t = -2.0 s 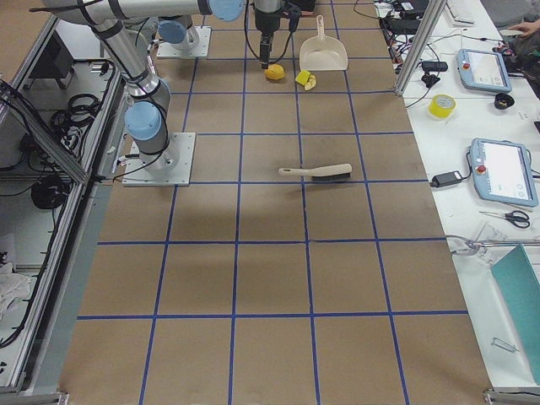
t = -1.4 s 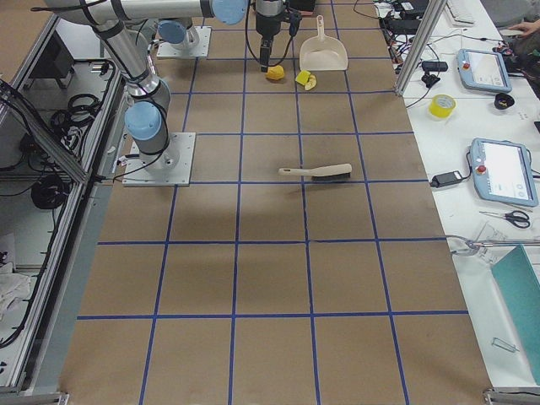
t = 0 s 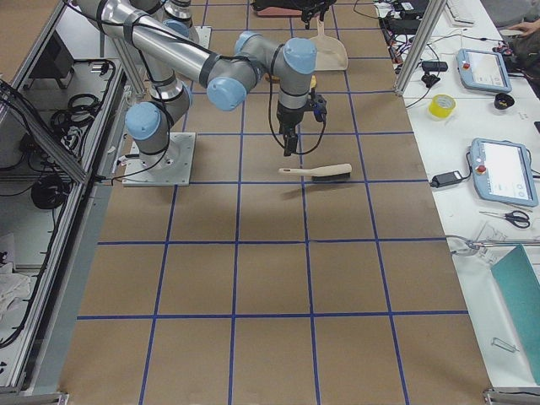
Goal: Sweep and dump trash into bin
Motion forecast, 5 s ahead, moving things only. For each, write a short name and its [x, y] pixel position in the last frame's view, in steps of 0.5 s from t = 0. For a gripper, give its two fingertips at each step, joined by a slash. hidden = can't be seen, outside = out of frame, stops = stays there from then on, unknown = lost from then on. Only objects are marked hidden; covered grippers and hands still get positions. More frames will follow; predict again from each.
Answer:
cream hand brush: [321, 172] [321, 172] [321, 172] [321, 172] [321, 172] [321, 172] [321, 172] [321, 172] [323, 166] [322, 153] [316, 120]
robot's left gripper: [320, 24]/[307, 31] [327, 23]/[311, 26] [328, 32]/[312, 32] [328, 31]/[314, 32] [325, 31]/[312, 33] [321, 32]/[316, 33] [320, 32]/[316, 33] [318, 33]/[316, 34] [318, 33]/[317, 33] stops
robot's right gripper: [282, 133]/[287, 154] [285, 152]/[290, 172] [285, 162]/[288, 182] [284, 169]/[287, 184] [285, 169]/[288, 185] [289, 167]/[291, 183] [289, 168]/[291, 183] [290, 172]/[291, 180] [289, 172]/[290, 178] [296, 145]/[296, 150] [290, 107]/[289, 112]

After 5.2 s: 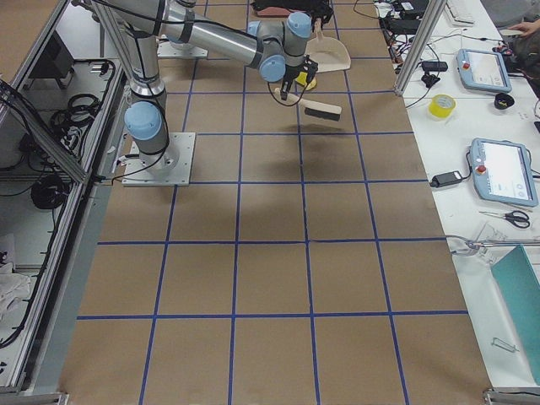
cream hand brush: [313, 107] [303, 96] [294, 84] [293, 74] [303, 65] [306, 58] [306, 52] [302, 49] [292, 51] [279, 59] [266, 66]
beige dustpan: [325, 50] [323, 50] [320, 50] [319, 51] [319, 51] [319, 51] [319, 51] [320, 51] [319, 48] [316, 42] [312, 36]
yellow sponge piece: [302, 77] [303, 76] [303, 76] [307, 73] [314, 66] [317, 61] [319, 57] [317, 58] [313, 58] [311, 49] [310, 39]
pale yellow curved scrap: [310, 83] [310, 83] [310, 83] [314, 78] [320, 69] [326, 65] [331, 62] [333, 60] [332, 57] [327, 50] [323, 43]
robot's left gripper: [320, 33]/[312, 34] [319, 32]/[313, 32] [318, 31]/[312, 31] [319, 30]/[313, 30] [319, 30]/[313, 30] [319, 30]/[313, 30] [319, 30]/[313, 30] [319, 30]/[313, 30] [319, 27]/[313, 28] [316, 21]/[310, 22] [309, 22]/[303, 23]
robot's right gripper: [285, 95]/[283, 99] [271, 74]/[268, 78] [263, 65]/[260, 69] [266, 58]/[263, 62] [280, 49]/[277, 53] [289, 40]/[286, 43] [288, 33]/[284, 36] [280, 28]/[277, 32] [272, 25]/[268, 28] [264, 36]/[261, 39] [242, 49]/[239, 52]

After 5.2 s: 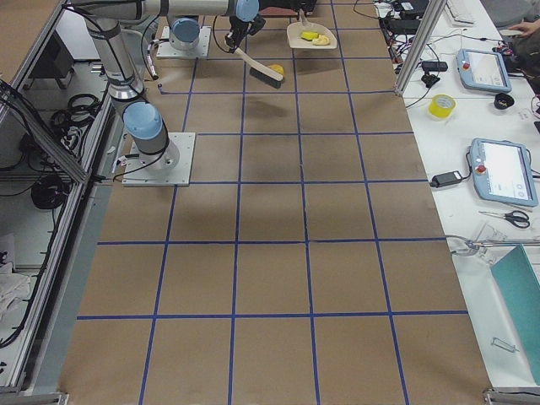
cream hand brush: [261, 69] [262, 69] [262, 69] [263, 68] [268, 70] [275, 69] [284, 55] [284, 54] [283, 55] [282, 57] [290, 58]
beige dustpan: [310, 34] [299, 39] [288, 44] [276, 49] [276, 50] [276, 50] [276, 50] [277, 49] [278, 49] [279, 48] [286, 42]
yellow sponge piece: [309, 35] [299, 39] [289, 43] [279, 47] [279, 49] [279, 49] [280, 46] [280, 46] [279, 46] [279, 46] [283, 40]
pale yellow curved scrap: [321, 40] [310, 46] [299, 51] [287, 57] [287, 58] [287, 59] [286, 56] [287, 55] [289, 54] [291, 53] [296, 48]
orange-yellow round lump: [274, 73] hidden hidden hidden hidden [279, 63] [287, 48] [288, 46] [287, 48] [286, 49] [291, 42]
robot's left gripper: [303, 23]/[297, 23] [283, 23]/[277, 22] [276, 26]/[270, 25] [279, 27]/[273, 27] [280, 30]/[274, 30] [280, 30]/[274, 30] [281, 29]/[275, 29] stops
robot's right gripper: [235, 51]/[231, 53] [229, 48]/[226, 52] [230, 54]/[228, 57] [236, 56]/[234, 60] [239, 62]/[238, 65] [249, 58]/[247, 61] [261, 41]/[259, 45] [263, 41]/[261, 45] [259, 43]/[256, 46] [258, 45]/[255, 48] [263, 47]/[260, 50]

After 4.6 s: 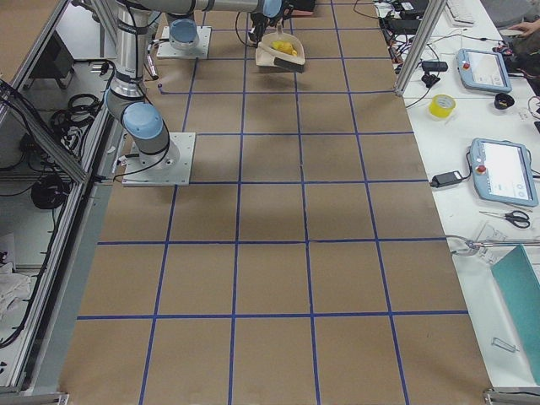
cream hand brush: [282, 57] [293, 59] [309, 76] [327, 96] [343, 117] [345, 148] [341, 154] [337, 159] [333, 164] [327, 166] [322, 167]
beige dustpan: [279, 48] [289, 39] hidden hidden hidden hidden hidden hidden hidden hidden [317, 7]
orange-yellow round lump: [286, 49] [293, 39] hidden hidden hidden hidden hidden hidden hidden hidden hidden
robot's left gripper: [282, 29]/[276, 29] [287, 24]/[281, 24] outside outside outside outside outside outside outside outside outside
robot's right gripper: [258, 46]/[256, 49] [266, 47]/[263, 50] [284, 57]/[282, 61] [300, 74]/[298, 78] [309, 111]/[309, 116] [310, 140]/[310, 146] [305, 152]/[305, 158] [301, 156]/[301, 162] [300, 157]/[300, 163] [298, 158]/[297, 163] [298, 154]/[297, 168]

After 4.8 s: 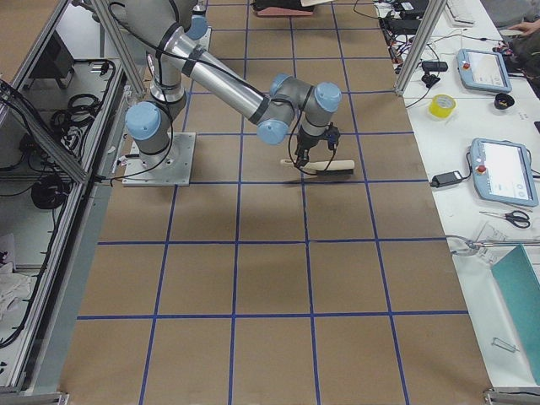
beige dustpan: [316, 1] [319, 14] [321, 27] [321, 39] [321, 45] stops
robot's left gripper: outside outside [322, 14]/[316, 14] [323, 26]/[317, 25] [324, 27]/[315, 27] [325, 14]/[308, 16] outside outside outside outside outside
robot's right gripper: [297, 156]/[297, 167] [300, 152]/[299, 167] [311, 130]/[309, 150] [319, 93]/[318, 113] [316, 84]/[317, 103] [310, 71]/[312, 89] [304, 61]/[307, 77] stops

